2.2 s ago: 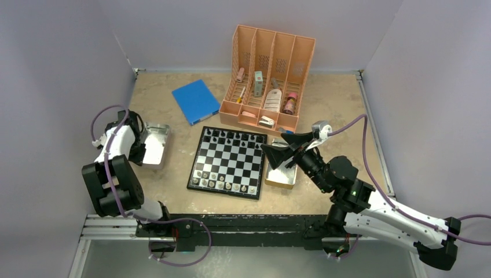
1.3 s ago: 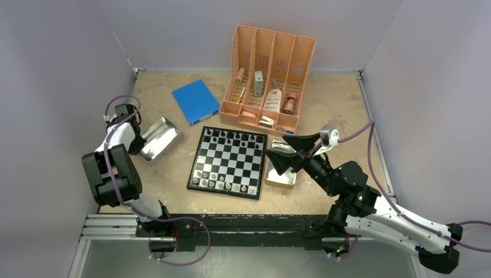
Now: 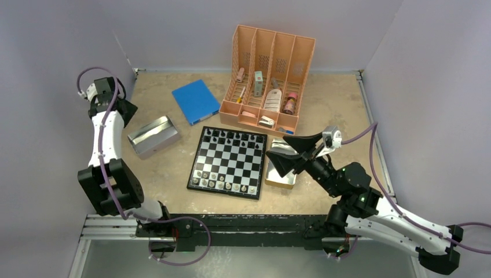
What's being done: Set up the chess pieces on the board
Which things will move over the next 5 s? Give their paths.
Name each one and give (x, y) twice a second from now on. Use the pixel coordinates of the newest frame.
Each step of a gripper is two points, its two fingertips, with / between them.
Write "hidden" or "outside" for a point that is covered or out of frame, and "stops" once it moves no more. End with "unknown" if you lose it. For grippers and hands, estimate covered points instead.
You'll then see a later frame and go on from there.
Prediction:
silver metal tin: (154, 137) (154, 137) (154, 137) (155, 135) (155, 134) (155, 135) (153, 137) (149, 137) (154, 137) (164, 136) (168, 139)
white chess pawn: hidden hidden hidden hidden hidden hidden hidden hidden (148, 143) (155, 140) (160, 142)
robot's left gripper: (128, 120)/(133, 113) (153, 131)/(153, 124) (152, 129)/(152, 121) (152, 127)/(151, 120) (151, 126)/(150, 118) (152, 127)/(151, 119) (152, 125)/(152, 123) (151, 126)/(151, 125) (158, 122)/(158, 122) (176, 126)/(177, 126) (183, 135)/(183, 136)
robot's right gripper: (266, 151)/(282, 136) (255, 152)/(272, 139) (251, 151)/(268, 139) (251, 151)/(269, 139) (248, 151)/(266, 139) (246, 148)/(265, 136) (244, 149)/(263, 137) (244, 148)/(263, 136) stops

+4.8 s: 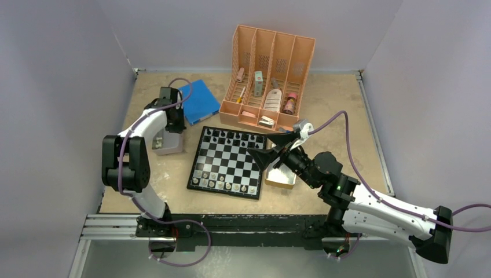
silver metal tin: (167, 137) (170, 143) (170, 146) (172, 149) (176, 150) (176, 148) (176, 147) (176, 147) (175, 147) (173, 144) (174, 139)
white chess pawn: (158, 143) (160, 149) (159, 153) (160, 157) (163, 158) (164, 158) (165, 157) hidden hidden hidden hidden
white chess pawn: (159, 139) (161, 146) (161, 150) (160, 154) hidden hidden hidden hidden hidden hidden (166, 137)
white chess pawn: (156, 146) (157, 150) (157, 155) (158, 159) (162, 160) (161, 158) (161, 157) hidden hidden hidden hidden
robot's left gripper: (181, 131)/(181, 131) (184, 139)/(184, 139) (182, 146)/(183, 146) (185, 148)/(186, 148) (188, 151)/(189, 151) (184, 139)/(189, 139) (166, 155)/(169, 152) (165, 165)/(167, 163) (160, 163)/(160, 163) (154, 158)/(155, 158) (153, 145)/(153, 145)

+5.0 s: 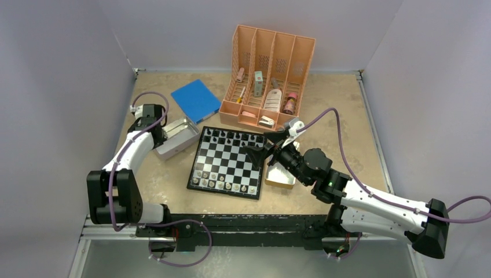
robot's left gripper: (153, 145)/(153, 145) (156, 139)/(163, 136) (158, 130)/(162, 128) (160, 136)/(163, 135) (161, 139)/(163, 138) (161, 140)/(163, 139) (164, 136)/(165, 135) (195, 134)/(196, 134) (230, 162)/(231, 162) (229, 176)/(231, 176) (230, 176)/(231, 177)
robot's right gripper: (244, 146)/(263, 133) (244, 146)/(263, 133) (244, 146)/(263, 132) (244, 145)/(263, 132) (246, 145)/(265, 132) (246, 145)/(265, 132) (246, 145)/(265, 132) (245, 147)/(264, 134) (255, 142)/(276, 132) (261, 139)/(283, 130) (262, 139)/(283, 130)

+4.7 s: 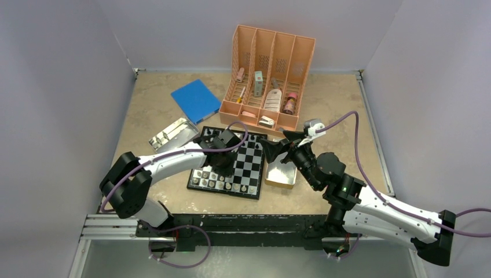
robot's left gripper: (230, 176)/(231, 176) (230, 177)/(231, 177) (229, 172)/(233, 173) (210, 135)/(214, 135) (169, 126)/(172, 124) (165, 133)/(169, 131) (165, 137)/(169, 135) (168, 137)/(169, 136) (169, 130)/(170, 130) (191, 131)/(192, 131) (215, 150)/(216, 150)
robot's right gripper: (261, 139)/(283, 131) (262, 139)/(283, 130) (262, 139)/(283, 130) (258, 142)/(279, 132) (255, 145)/(274, 134) (253, 145)/(273, 133) (255, 144)/(274, 133) (256, 145)/(274, 134) (255, 147)/(274, 137) (245, 159)/(259, 144) (242, 164)/(246, 153)

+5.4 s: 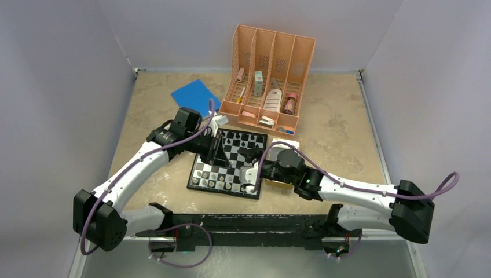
white chess pawn: (232, 165) (234, 167) (234, 166) (234, 153) (232, 151) (233, 151) hidden (238, 176) stops
robot's left gripper: (231, 166)/(231, 166) (234, 169)/(234, 169) (234, 166)/(235, 167) (232, 152)/(233, 152) (231, 148)/(232, 149) (234, 149)/(235, 150) (242, 167)/(243, 168) (238, 175)/(239, 175) stops
robot's right gripper: (236, 165)/(236, 152) (234, 169)/(232, 159) (232, 165)/(231, 162) (229, 155)/(231, 152) (227, 156)/(231, 150) (241, 156)/(257, 135) (270, 146)/(289, 130) (275, 145)/(295, 129) stops

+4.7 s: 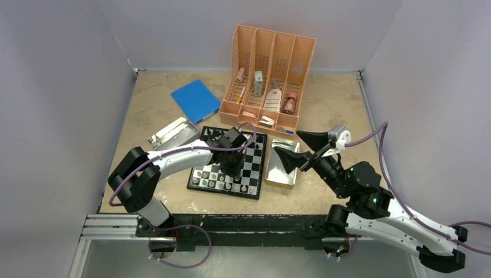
white chess pawn: (157, 142) (157, 142) hidden hidden (157, 142) hidden hidden hidden hidden (193, 132) (208, 142)
robot's left gripper: (237, 177)/(239, 178) (240, 168)/(244, 169) (207, 130)/(214, 129) (162, 129)/(167, 126) (157, 139)/(161, 137) (158, 140)/(162, 138) (160, 142)/(163, 141) (161, 142)/(162, 141) (167, 130)/(168, 129) (192, 131)/(193, 131) (215, 142)/(216, 142)
robot's right gripper: (275, 146)/(295, 131) (265, 149)/(285, 134) (250, 152)/(269, 138) (254, 151)/(272, 135) (256, 151)/(274, 135) (258, 151)/(276, 135) (259, 151)/(277, 135) (257, 151)/(274, 136) (250, 153)/(268, 137) (238, 157)/(249, 138) (233, 157)/(236, 145)

